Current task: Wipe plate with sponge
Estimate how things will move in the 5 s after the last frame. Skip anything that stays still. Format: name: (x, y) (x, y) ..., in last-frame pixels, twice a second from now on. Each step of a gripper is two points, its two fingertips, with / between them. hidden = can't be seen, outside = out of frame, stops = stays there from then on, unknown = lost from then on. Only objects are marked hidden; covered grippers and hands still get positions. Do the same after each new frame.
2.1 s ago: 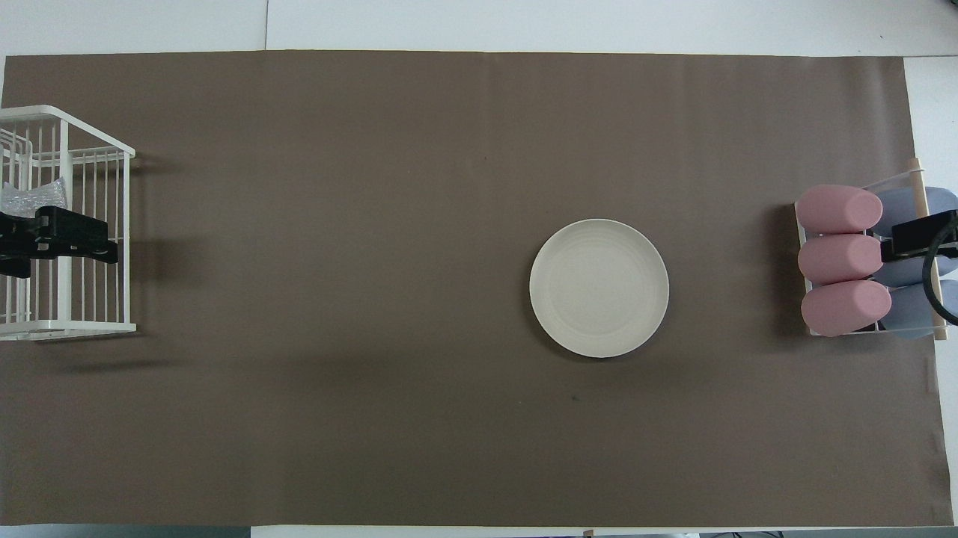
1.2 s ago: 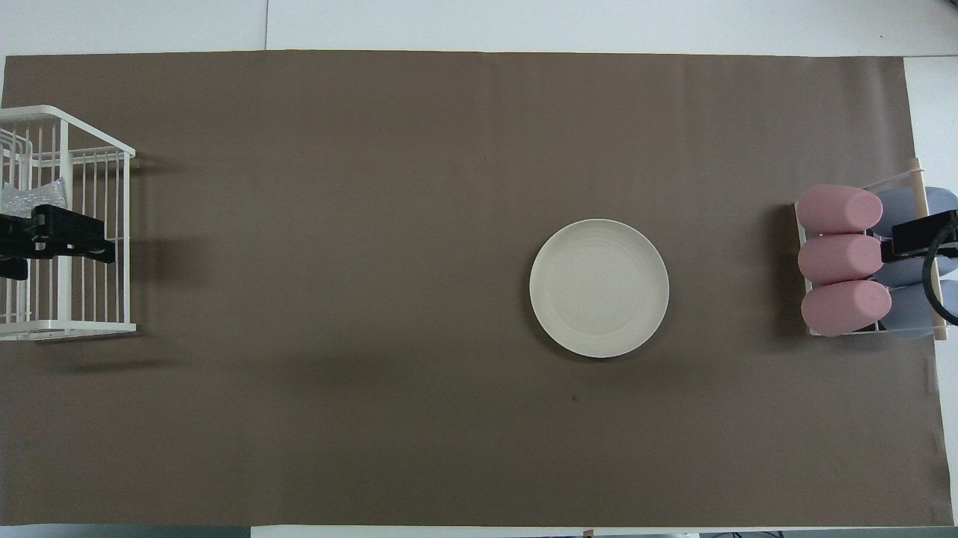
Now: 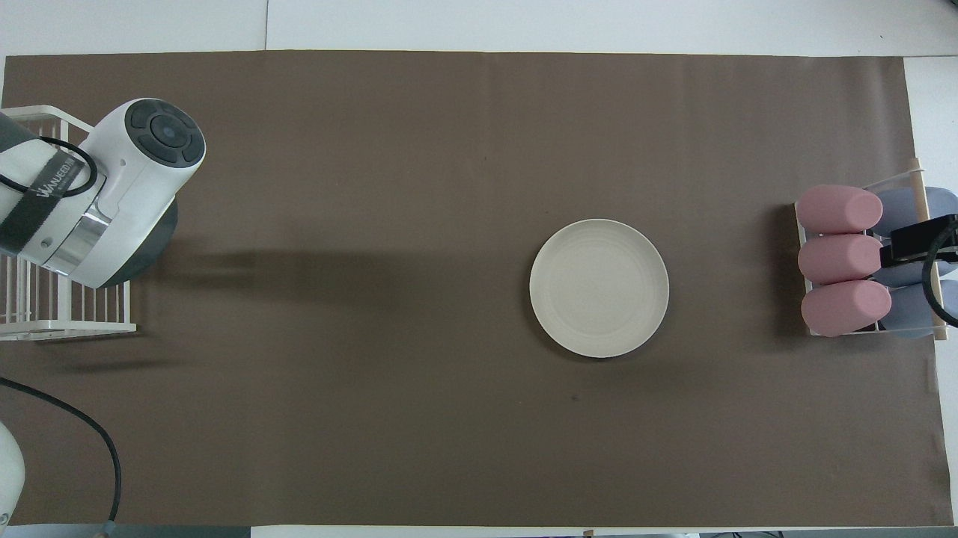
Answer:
silver mesh sponge: hidden hidden hidden hidden hidden (114, 241) (180, 238) (266, 274) (326, 293) (367, 301) (411, 322)
robot's left gripper: (104, 219)/(24, 220) (94, 218)/(17, 214) (63, 218)/(38, 217) (51, 217)/(47, 217) (19, 196)/(14, 196) (90, 219)/(86, 220) (159, 228)/(157, 230) (243, 269)/(242, 270) (296, 295)/(296, 296) (343, 307)/(344, 307) (386, 326)/(387, 327)
robot's right gripper: outside/(889, 256) outside/(886, 264) outside/(903, 275) (873, 312)/(800, 255) (726, 330)/(688, 250) (627, 367)/(603, 281) (511, 383)/(495, 306) (482, 362)/(470, 286) (479, 362)/(467, 286) stops

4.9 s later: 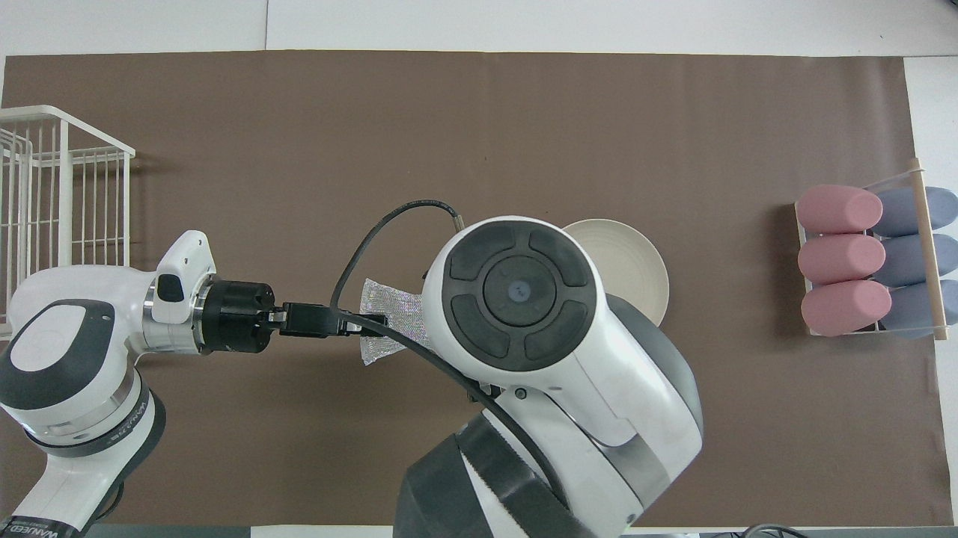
silver mesh sponge: (409, 320) (424, 332) (424, 332) (424, 332) (424, 332) (429, 337) (479, 312) (559, 291) (584, 293) (589, 289) (574, 295)
robot's left gripper: (381, 323)/(382, 323) (398, 334)/(398, 334) (397, 333)/(397, 334) (396, 333)/(397, 333) (397, 334)/(397, 334) (400, 339)/(401, 339) (384, 333)/(391, 337) (315, 311)/(316, 324) (257, 291)/(229, 310) (166, 298)/(104, 310) (108, 304)/(26, 311)
robot's right gripper: (475, 364)/(462, 288) (475, 365)/(462, 288) (452, 363)/(440, 286) (439, 376)/(425, 302) (442, 374)/(431, 315) (441, 347)/(439, 335) (485, 324)/(484, 315) (572, 301)/(571, 293) (595, 301)/(594, 294) (602, 288)/(601, 281) (587, 294)/(586, 288)

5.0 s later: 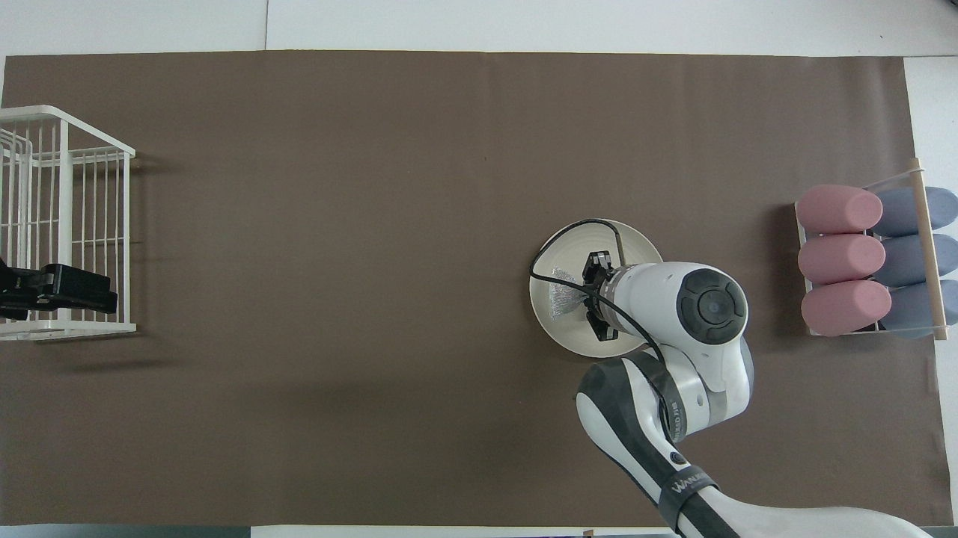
silver mesh sponge: (572, 296) (564, 298) (593, 284) (598, 284) (567, 301) (569, 299) (604, 283) (548, 308) (557, 305) (544, 305) (507, 310)
robot's left gripper: (106, 304)/(23, 311) (99, 305)/(14, 313) (97, 305)/(12, 313) (97, 305)/(12, 313) (97, 304)/(12, 313) (97, 304)/(12, 313) (98, 304)/(13, 313) (100, 304)/(16, 312) (98, 304)/(14, 313) (121, 295)/(59, 314) (220, 280)/(195, 310)
robot's right gripper: (583, 296)/(583, 290) (576, 296)/(575, 290) (608, 284)/(607, 278) (619, 282)/(619, 276) (567, 306)/(567, 300) (587, 296)/(586, 290) (618, 284)/(617, 278) (558, 311)/(557, 305) (572, 310)/(571, 303) (560, 313)/(559, 305) (517, 320)/(516, 311)

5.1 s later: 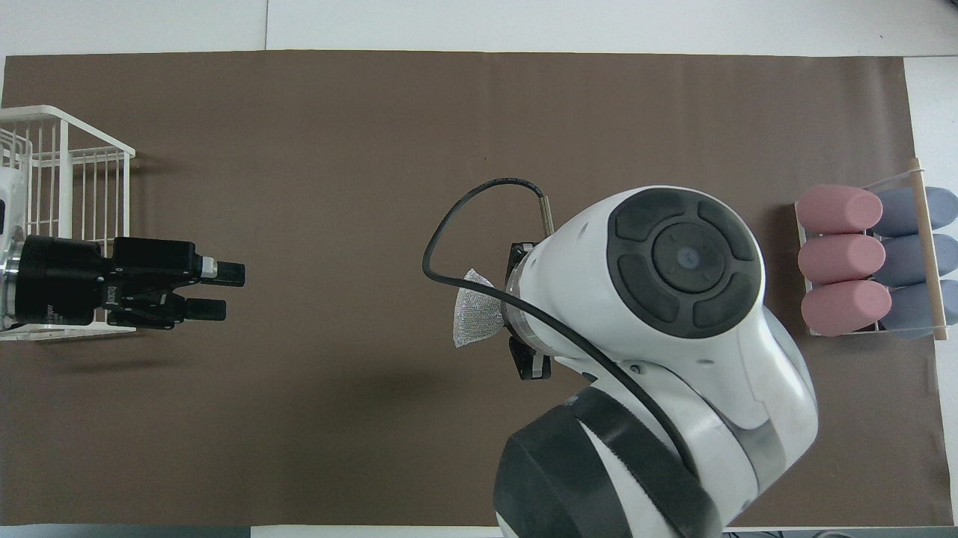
silver mesh sponge: (498, 311) (496, 311) (496, 310) (499, 309) (500, 309) (501, 310) (501, 311) (456, 303) (348, 297) (227, 298) (154, 305)
robot's left gripper: (241, 275)/(224, 308) (369, 279)/(361, 307) (450, 263)/(440, 294) (492, 284)/(473, 307) (485, 286)/(465, 308) (482, 303)/(480, 305) (483, 306)/(481, 307) (438, 295)/(436, 297) (324, 284)/(321, 285) (217, 289)/(213, 290) (86, 278)/(81, 277)
robot's right gripper: (512, 320)/(512, 311) (509, 320)/(508, 311) (510, 319)/(510, 310) (513, 317)/(512, 308) (514, 316)/(513, 307) (514, 316)/(513, 307) (557, 330)/(547, 278) (805, 316)/(750, 251) (915, 303)/(838, 271) (918, 290)/(839, 277) (922, 282)/(841, 274)

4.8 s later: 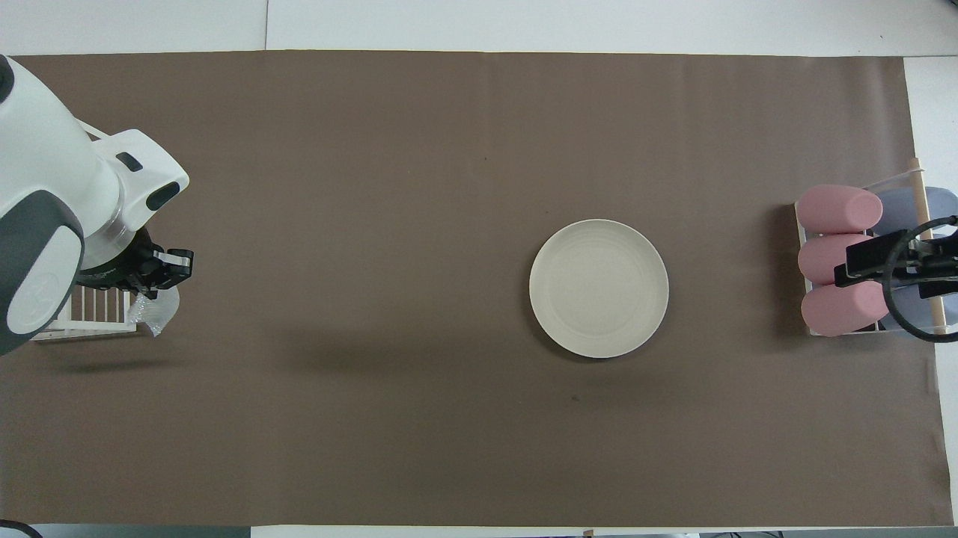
silver mesh sponge: (154, 305) hidden hidden hidden (37, 212) (37, 212) (36, 212) hidden (33, 209) stops
robot's left gripper: (150, 290)/(146, 290) (18, 243)/(12, 243) (26, 221)/(21, 221) (19, 215)/(15, 215) (47, 211)/(43, 211) (68, 209)/(49, 207) (103, 210)/(29, 203) (110, 200)/(26, 208) (89, 208)/(3, 235) (92, 267)/(4, 281) (127, 264)/(48, 279)
robot's right gripper: (922, 287)/(841, 277) (903, 248)/(823, 245) (919, 252)/(840, 253) (934, 248)/(855, 250) stops

